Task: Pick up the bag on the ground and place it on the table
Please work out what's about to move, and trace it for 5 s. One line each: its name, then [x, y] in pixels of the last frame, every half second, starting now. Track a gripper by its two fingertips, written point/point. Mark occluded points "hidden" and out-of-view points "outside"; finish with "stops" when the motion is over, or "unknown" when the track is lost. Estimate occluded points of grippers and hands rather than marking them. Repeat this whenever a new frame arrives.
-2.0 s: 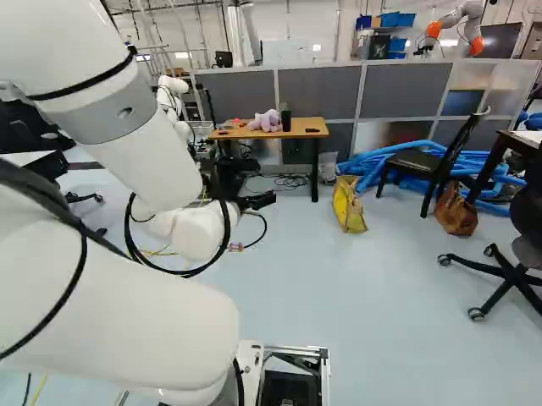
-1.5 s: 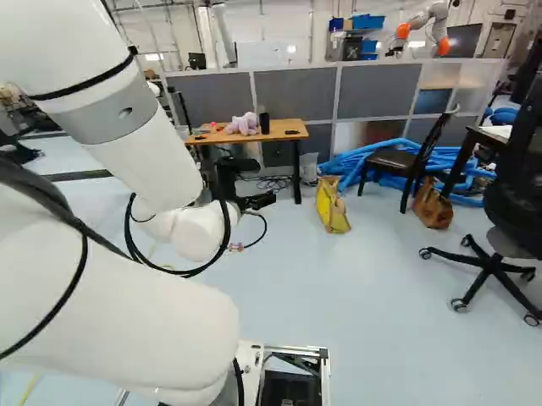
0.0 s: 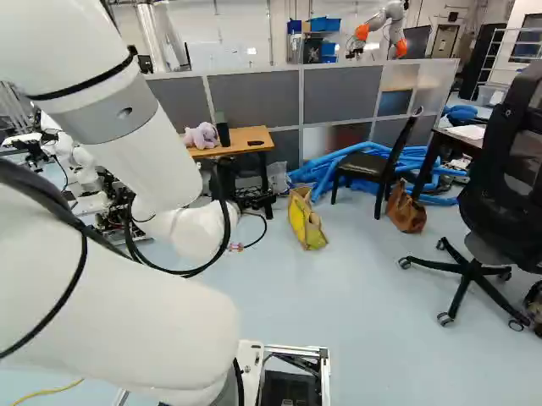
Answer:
yellow patterned burlap tote bag: [306, 218] [305, 227] [303, 235] [300, 244] [297, 253] [295, 262] [293, 270] [292, 278] stops
robot's right gripper: [234, 192]/[271, 193] [234, 192]/[271, 193] [234, 192]/[271, 193] [234, 192]/[271, 193] [234, 192]/[271, 193] [234, 192]/[271, 193] [234, 192]/[271, 193] [234, 192]/[271, 193] [236, 190]/[273, 191] [244, 191]/[279, 192] [250, 197]/[283, 197]

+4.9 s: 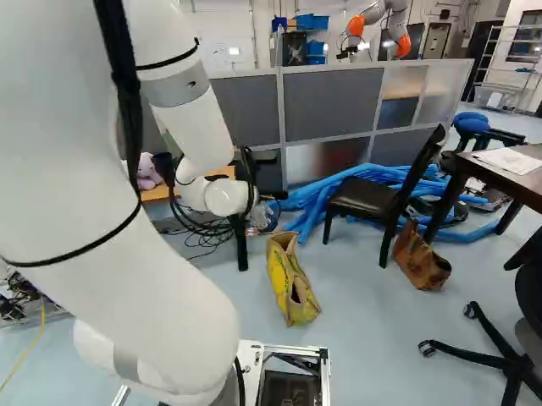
robot's right gripper: [249, 196]/[283, 196] [253, 201]/[286, 201] [257, 200]/[289, 199] [262, 197]/[292, 197] [267, 202]/[295, 202] [268, 213]/[296, 213] [268, 223]/[296, 224] [269, 229]/[296, 230] [269, 238]/[296, 232] [270, 246]/[294, 235] [272, 252]/[294, 238]

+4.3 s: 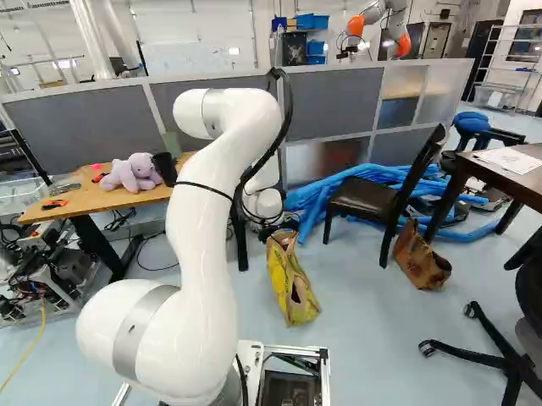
robot's right gripper: [270, 243]/[295, 234] [272, 250]/[294, 236] [272, 255]/[294, 241] [273, 260]/[294, 246] [273, 264]/[294, 251] [273, 269]/[294, 256] [274, 273]/[294, 260] [274, 277]/[294, 264] [275, 281]/[294, 268] [279, 280]/[290, 273] [284, 274]/[285, 274]

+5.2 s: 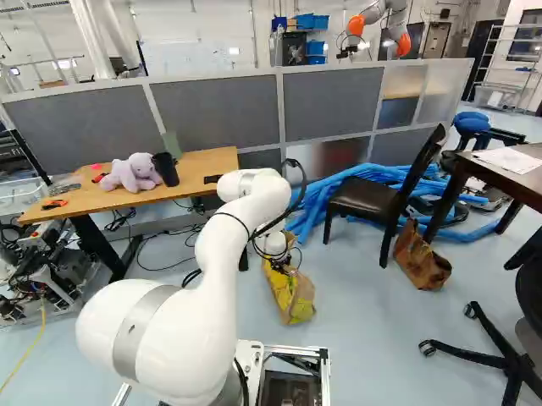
yellow patterned burlap tote bag: [289, 279] [287, 276] [286, 272] [285, 267] [284, 263] [283, 258] [283, 253] [283, 249] [282, 244] [282, 240] [282, 235]
robot's right gripper: [284, 273]/[285, 272] [284, 269]/[285, 268] [284, 265]/[285, 264] [284, 260]/[285, 260] [283, 256]/[284, 256] [283, 251]/[284, 251] [283, 246]/[284, 246] [283, 241]/[284, 241] [282, 237]/[283, 237] [282, 233]/[283, 232] [281, 228]/[283, 228]

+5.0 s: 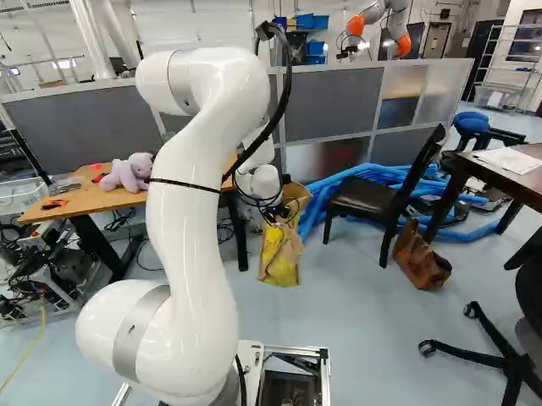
yellow patterned burlap tote bag: [282, 235] [282, 231] [282, 225] [282, 220] [281, 214] [281, 208] [281, 202] [280, 197] [280, 192] [279, 187] [279, 182]
robot's right gripper: [281, 228]/[283, 228] [281, 223]/[282, 223] [281, 218]/[282, 218] [280, 213]/[282, 212] [280, 207]/[281, 207] [280, 201]/[281, 201] [280, 196]/[281, 195] [279, 189]/[280, 189] [279, 185]/[280, 184] [278, 180]/[279, 180] [277, 175]/[279, 174]

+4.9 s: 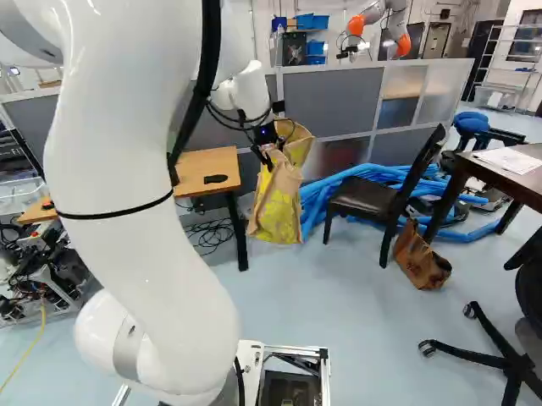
yellow patterned burlap tote bag: [279, 184] [279, 178] [278, 173] [276, 167] [274, 161] [273, 153] [271, 145] stops
robot's right gripper: [277, 176]/[279, 175] [277, 170]/[278, 170] [276, 164]/[277, 164] [275, 158]/[276, 158] [273, 151]/[275, 150] [272, 143]/[274, 143] [271, 134]/[272, 134] stops

